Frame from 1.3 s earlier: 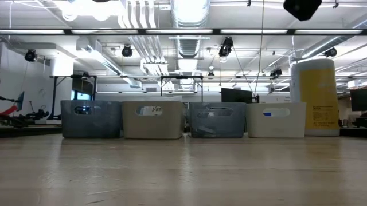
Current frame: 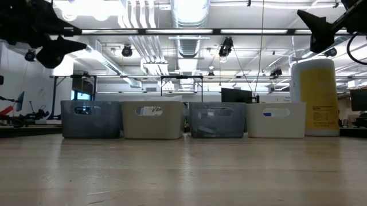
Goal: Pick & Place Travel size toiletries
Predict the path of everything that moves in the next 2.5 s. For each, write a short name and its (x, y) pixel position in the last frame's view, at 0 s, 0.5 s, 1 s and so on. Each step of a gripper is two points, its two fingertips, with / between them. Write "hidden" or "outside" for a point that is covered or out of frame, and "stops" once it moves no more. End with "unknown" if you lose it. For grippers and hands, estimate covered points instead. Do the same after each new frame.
robot's left gripper: (85, 49)/(81, 36) (82, 60)/(80, 49) stops
robot's right gripper: outside/(298, 10) outside/(295, 25) (324, 10)/(295, 38) stops

